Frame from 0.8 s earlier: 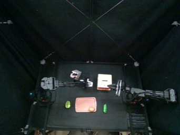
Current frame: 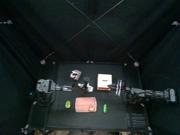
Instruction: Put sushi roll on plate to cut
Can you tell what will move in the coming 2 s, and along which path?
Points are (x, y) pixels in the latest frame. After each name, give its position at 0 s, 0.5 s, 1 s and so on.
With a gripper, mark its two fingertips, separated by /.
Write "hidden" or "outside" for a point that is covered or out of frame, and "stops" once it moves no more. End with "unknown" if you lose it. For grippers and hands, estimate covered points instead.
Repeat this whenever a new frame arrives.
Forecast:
white slotted spatula: (86, 87) (86, 95) (85, 102) (84, 106) (85, 106)
robot's left gripper: (86, 86)/(91, 87) (85, 93)/(90, 94) (84, 101)/(89, 102) (83, 105)/(88, 105) (83, 105)/(88, 105)

